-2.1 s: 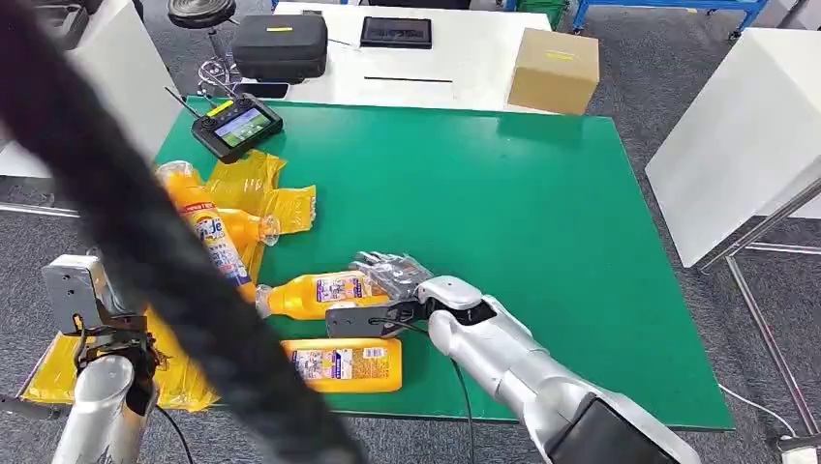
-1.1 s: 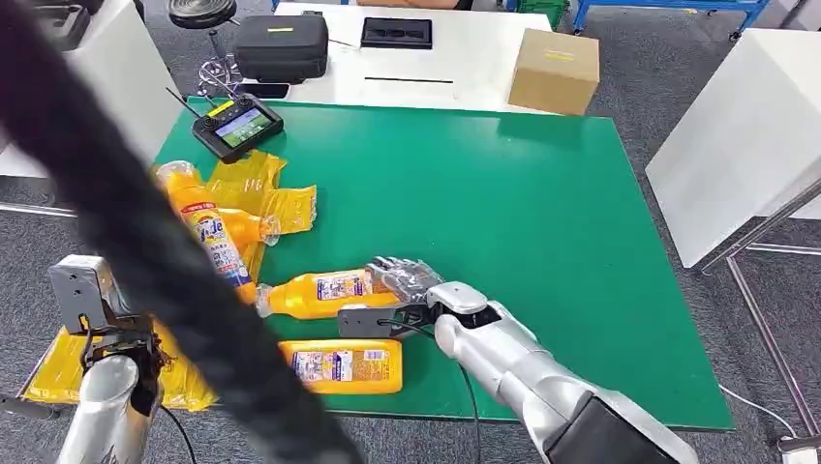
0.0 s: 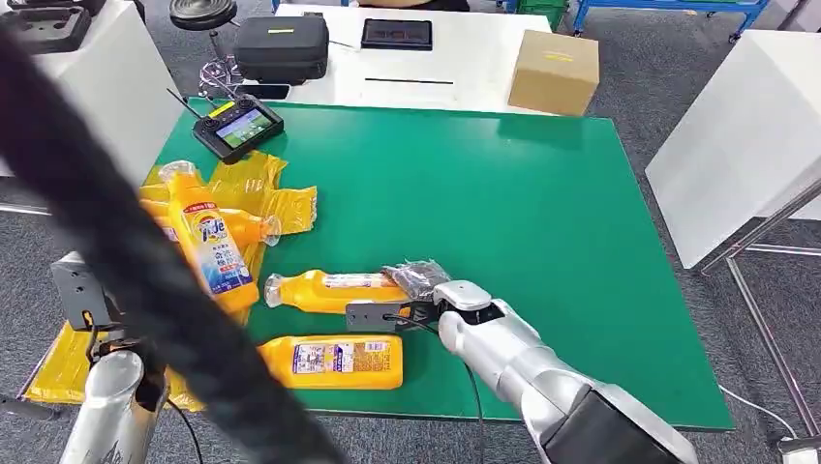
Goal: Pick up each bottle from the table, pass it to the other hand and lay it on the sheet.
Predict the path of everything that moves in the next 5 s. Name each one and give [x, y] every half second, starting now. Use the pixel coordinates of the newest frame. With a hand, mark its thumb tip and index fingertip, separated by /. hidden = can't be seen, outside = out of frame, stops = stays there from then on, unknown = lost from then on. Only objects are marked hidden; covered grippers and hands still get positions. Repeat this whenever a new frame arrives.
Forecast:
orange detergent bottle: [341, 291] [344, 273] [346, 227] [348, 185] [308, 176] [260, 175] [255, 184] [251, 193] [243, 201] [241, 206] [241, 210]
tablet with dark blue cover: [396, 32] [396, 32] [396, 32] [396, 32] [396, 32] [395, 30] [397, 27] [398, 24] [399, 23] [400, 19] [402, 15]
left robot hand: [149, 254]/[126, 209] [150, 256]/[126, 211] [151, 261]/[128, 215] [149, 262]/[126, 217] [151, 256]/[125, 212] [153, 243]/[125, 196] [175, 230]/[144, 184] [197, 217]/[162, 172] [211, 207]/[175, 165] [231, 207]/[192, 169] [250, 213]/[221, 177]
right robot hand: [377, 309]/[382, 269] [382, 290]/[387, 252] [391, 250]/[394, 213] [401, 219]/[398, 177] [372, 213]/[364, 170] [328, 217]/[323, 172] [313, 224]/[315, 184] [298, 232]/[307, 196] [284, 241]/[299, 208] [280, 246]/[296, 213] [277, 249]/[295, 216]
human hand on the left: outside outside outside outside outside [360, 17]/[357, 28] [366, 20]/[359, 33] [372, 22]/[361, 39] [375, 26]/[365, 40] [375, 23]/[368, 37] [376, 18]/[373, 31]
human hand on the right: outside outside outside outside outside [428, 16]/[434, 32] [424, 10]/[430, 23] [421, 5]/[425, 15] stops

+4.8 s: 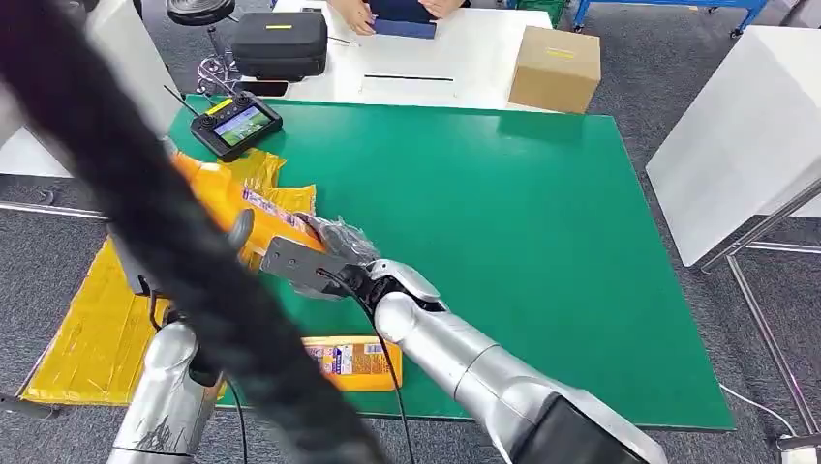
orange detergent bottle: [240, 208] [244, 213] [251, 220] [255, 222] [262, 225] [271, 228] [274, 231] [251, 232] [229, 233] [191, 230] [129, 223]
orange Tide bottle with blue label: [209, 237] hidden hidden hidden hidden hidden [209, 237] [209, 237] [209, 237] [202, 242] [184, 256]
left robot hand: [246, 211]/[205, 173] [255, 214]/[244, 183] [248, 216]/[259, 181] [249, 215]/[260, 185] [255, 217]/[266, 190] [264, 222]/[276, 196] [265, 226]/[278, 200] [237, 228]/[252, 200] [209, 230]/[225, 200] [174, 226]/[183, 198] [127, 214]/[117, 192]
right robot hand: [278, 247]/[295, 214] [276, 253]/[295, 218] [282, 257]/[301, 222] [284, 257]/[304, 220] [283, 255]/[301, 217] [280, 253]/[295, 212] [283, 247]/[296, 204] [312, 228]/[324, 179] [342, 208]/[352, 155] [379, 202]/[389, 144] [428, 218]/[439, 154]
human hand on the left: [375, 19]/[372, 33] [377, 17]/[375, 28] [381, 13]/[376, 21] [376, 13]/[373, 21] [373, 12]/[370, 21] [369, 9]/[366, 20] [367, 8]/[363, 19] outside outside outside outside
human hand on the right: [421, 1]/[427, 10] [421, 1]/[428, 10] [426, 1]/[433, 8] [427, 1]/[434, 8] [430, 3]/[434, 11] [436, 6]/[435, 17] [440, 8]/[436, 22] outside outside outside outside

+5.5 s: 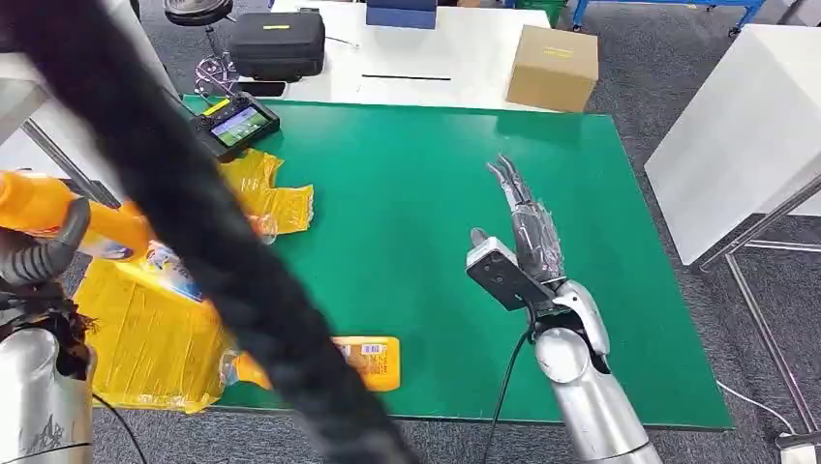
orange detergent bottle: [67, 215] [33, 222] [58, 240] [110, 262] [155, 272] [164, 280] [147, 278] [145, 281] [156, 291] [136, 353] [105, 391]
left robot hand: [81, 201]/[51, 186] [63, 224]/[19, 204] [93, 253]/[50, 212] [143, 280]/[110, 228] [176, 296]/[151, 243] [170, 309]/[152, 243] [157, 305]/[125, 239] [143, 288]/[103, 235] [129, 266]/[86, 232] [149, 259]/[99, 223] [169, 262]/[129, 213]
right robot hand: [477, 233]/[489, 164] [478, 227]/[490, 160] [474, 222]/[485, 157] [469, 219]/[477, 153] [465, 216]/[471, 152] [461, 219]/[465, 156] [455, 223]/[458, 160] [450, 226]/[452, 164] [446, 228]/[449, 168] [443, 234]/[447, 174] [439, 239]/[443, 179]

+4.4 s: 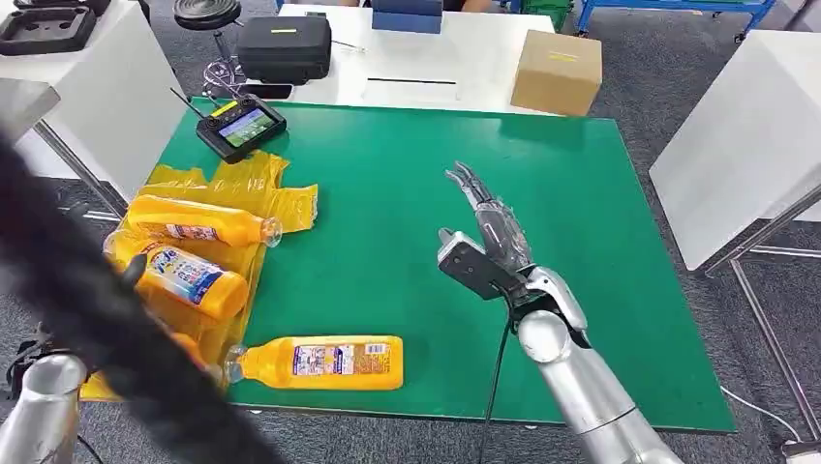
orange detergent bottle: [144, 343] [105, 391] hidden hidden hidden hidden hidden hidden hidden hidden hidden
left robot hand: [141, 258]/[90, 224] [178, 267]/[135, 215] [133, 245]/[105, 205] [96, 237]/[56, 155] [93, 243]/[51, 166] [90, 249]/[46, 177] [85, 250]/[35, 183] [80, 250]/[25, 186] [80, 251]/[24, 188] [80, 253]/[23, 190] [86, 252]/[32, 188]
right robot hand: [444, 233]/[448, 173] [441, 237]/[445, 177] [430, 247]/[434, 188] [367, 292]/[364, 235] [330, 303]/[333, 242] [292, 314]/[302, 250] [291, 340]/[305, 268] [302, 367]/[316, 288] [324, 384]/[328, 304] [346, 400]/[339, 320] [338, 398]/[331, 323]

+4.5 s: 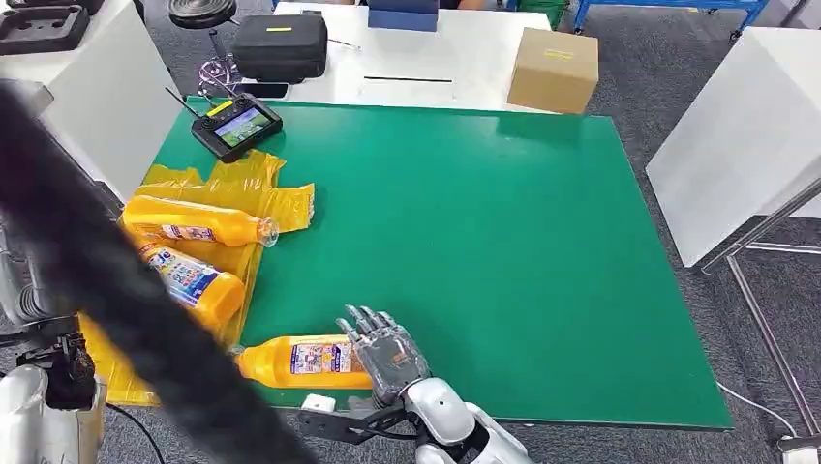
orange detergent bottle: [319, 363] [319, 363] [319, 363] [319, 363] [319, 362] [318, 361] [343, 327] [367, 267] [355, 216] [325, 208] [304, 224]
left robot hand: [80, 253]/[23, 190] [86, 252]/[32, 188] [93, 251]/[42, 187] [100, 250]/[51, 186] [101, 255]/[54, 191] [102, 261]/[57, 197] [101, 260]/[58, 199] [113, 243]/[75, 193] [150, 221]/[128, 183] [184, 215]/[180, 176] [199, 205]/[199, 164]
right robot hand: [346, 400]/[339, 320] [338, 398]/[331, 323] [329, 396]/[323, 326] [321, 394]/[316, 329] [325, 390]/[317, 330] [329, 386]/[318, 332] [351, 355]/[348, 301] [376, 300]/[382, 245] [371, 252]/[378, 198] [339, 241]/[350, 189] [311, 249]/[328, 204]

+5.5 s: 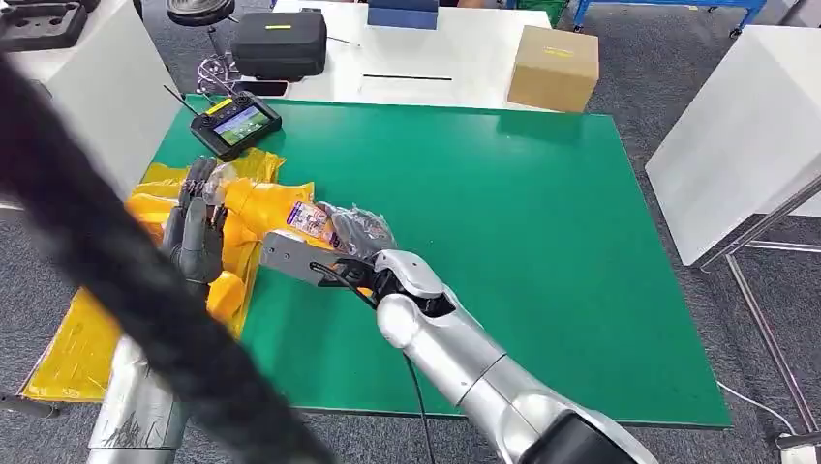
orange detergent bottle: [294, 226] [293, 218] [290, 201] [287, 190] [283, 188] [280, 189] [279, 192] [282, 191] [284, 193] stops
left robot hand: [198, 199]/[203, 158] [200, 197]/[204, 159] [188, 197]/[197, 158] [184, 193]/[194, 156] [191, 184]/[198, 153] [207, 180]/[207, 159] [239, 186]/[226, 174] [262, 191]/[249, 175] [271, 193]/[267, 173] [291, 207]/[287, 176] [305, 218]/[296, 180]
right robot hand: [298, 247]/[316, 203] [296, 241]/[317, 196] [299, 235]/[318, 180] [297, 229]/[316, 171] [290, 226]/[312, 172] [285, 225]/[308, 174] stops

